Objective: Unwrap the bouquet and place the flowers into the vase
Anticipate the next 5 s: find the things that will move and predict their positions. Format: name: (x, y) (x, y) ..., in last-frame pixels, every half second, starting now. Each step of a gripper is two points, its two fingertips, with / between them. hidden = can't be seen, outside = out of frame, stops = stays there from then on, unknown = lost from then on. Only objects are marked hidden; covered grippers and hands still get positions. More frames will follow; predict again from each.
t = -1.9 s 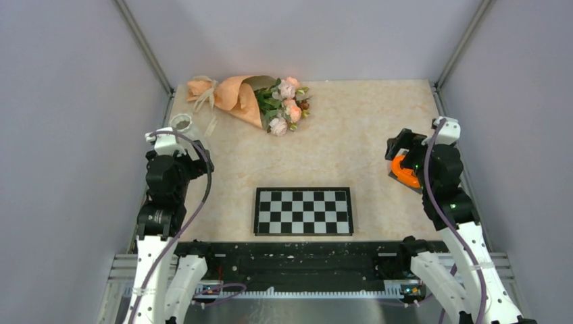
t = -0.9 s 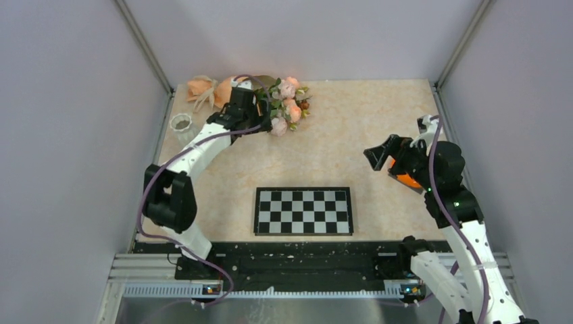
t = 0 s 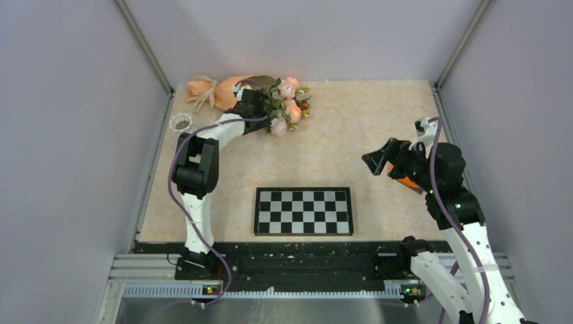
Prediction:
flower bouquet in peach paper: (253, 102) (253, 102) (253, 102) (272, 113) (302, 122) (308, 124) stops
robot's left gripper: (252, 129)/(266, 124) (257, 130)/(263, 127) (263, 129)/(263, 129) (297, 136)/(297, 136) (335, 136)/(335, 136) (326, 135)/(347, 133) (286, 135)/(311, 136) (234, 158)/(252, 150) (232, 158)/(245, 150) (230, 153)/(241, 146) (236, 150)/(240, 147)
robot's right gripper: (364, 155)/(386, 156) (363, 156)/(385, 156) (363, 156)/(385, 156) (363, 158)/(384, 158) (363, 159)/(384, 159) (364, 159)/(385, 159) (359, 156)/(379, 156) (356, 154)/(375, 155) (355, 154)/(373, 154) stops

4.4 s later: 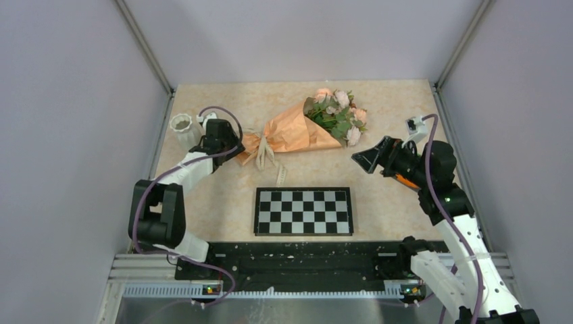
flower bouquet in peach paper: (309, 125) (309, 125) (310, 125) (327, 127) (341, 124) (344, 124) (344, 124) (344, 124) (344, 124) (344, 124) (331, 122)
robot's left gripper: (231, 153)/(242, 146) (235, 150)/(241, 146) (242, 148)/(242, 148) (264, 156)/(264, 156) (297, 155)/(297, 155) (284, 157)/(303, 150) (266, 159)/(285, 152) (276, 159)/(292, 153) (281, 156)/(292, 152) (291, 158)/(293, 157) (295, 171)/(295, 170)
robot's right gripper: (353, 155)/(371, 155) (352, 156)/(369, 156) (352, 156)/(368, 156) (349, 160)/(366, 161) (351, 163)/(367, 167) (348, 163)/(364, 170) (344, 159)/(359, 168) (339, 156)/(353, 165) (334, 142)/(346, 149) (332, 142)/(336, 144) (314, 140)/(318, 141)

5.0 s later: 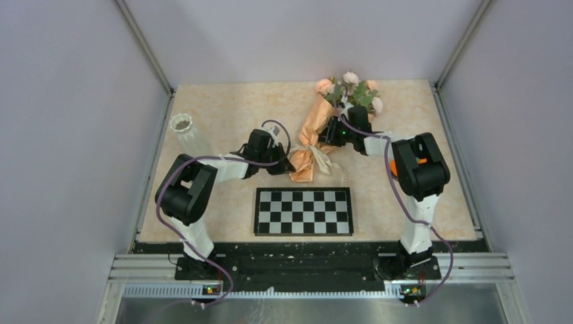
flower bouquet in peach paper: (331, 122) (320, 122) (312, 122) stops
robot's left gripper: (295, 170)/(295, 170) (294, 175)/(295, 175) (294, 175)/(300, 173) (280, 166)/(298, 162) (260, 177)/(279, 171) (258, 179)/(273, 174) (261, 179)/(274, 175) (264, 174)/(272, 171) (270, 161)/(270, 161) (268, 148)/(268, 148) (265, 149)/(273, 146)
robot's right gripper: (315, 140)/(319, 141) (300, 141)/(304, 141) (308, 139)/(318, 138) (318, 142)/(333, 139) (325, 162)/(340, 162) (323, 169)/(337, 170) (320, 174)/(334, 175) (319, 169)/(327, 169) (321, 161)/(322, 161) (319, 134)/(319, 134) (315, 138)/(326, 137)

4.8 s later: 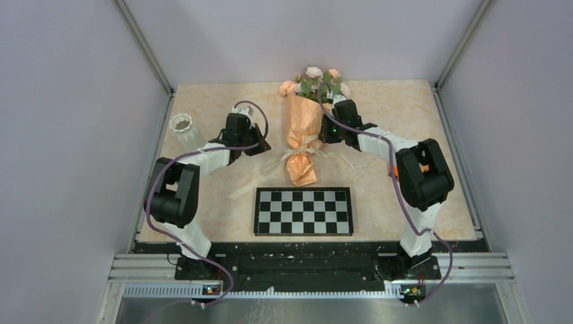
robot's left gripper: (268, 148)/(270, 147) (259, 155)/(275, 151) (279, 167)/(292, 168) (278, 172)/(286, 173) (276, 171)/(284, 173) (277, 165)/(287, 167) (278, 163)/(287, 165) (279, 161)/(289, 164) (284, 160)/(289, 162) (287, 163)/(287, 163) (284, 163)/(284, 163)
robot's right gripper: (318, 138)/(322, 137) (322, 141)/(337, 139) (333, 153)/(348, 152) (335, 158)/(350, 156) stops

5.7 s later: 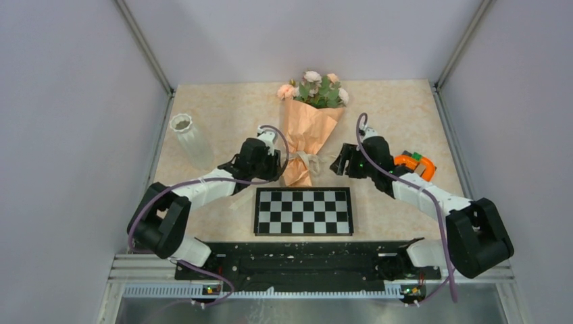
robot's left gripper: (273, 170)/(282, 172) (274, 173)/(282, 174) (272, 170)/(281, 172) (273, 169)/(282, 171) (277, 165)/(287, 168) (282, 163)/(293, 167) (290, 165)/(297, 168) (295, 167)/(295, 167) (292, 165)/(292, 165) (278, 164)/(289, 167) (260, 175)/(277, 175)
robot's right gripper: (331, 167)/(345, 168) (325, 166)/(336, 172) (329, 166)/(340, 171) (330, 164)/(341, 169) (331, 165)/(343, 169) (332, 165)/(343, 169) (332, 165)/(343, 169) (332, 165)/(344, 169) (328, 167)/(340, 170) (304, 164)/(313, 164) (291, 165)/(298, 166)

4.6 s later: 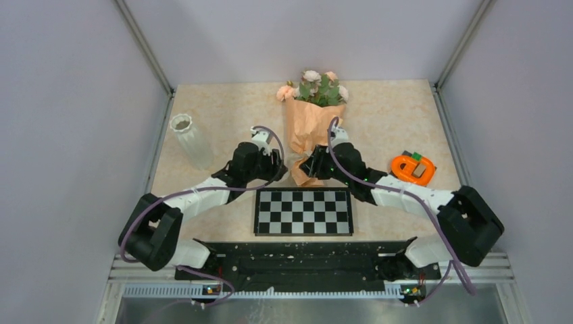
robot's left gripper: (276, 167)/(287, 169) (259, 176)/(275, 175) (269, 173)/(276, 173) (273, 169)/(273, 169) (273, 167)/(273, 167) (271, 157)/(271, 157) (257, 153)/(277, 151) (266, 166)/(285, 169) (276, 173)/(286, 177) (282, 172)/(289, 175) (282, 173)/(290, 177)
robot's right gripper: (300, 165)/(309, 165) (290, 163)/(296, 164) (289, 160)/(294, 160) (291, 160)/(297, 161) (289, 160)/(295, 162) (292, 158)/(292, 158) (291, 155)/(291, 155) (298, 162)/(298, 162) (306, 158)/(306, 158) (318, 155)/(318, 155) (323, 155)/(324, 155)

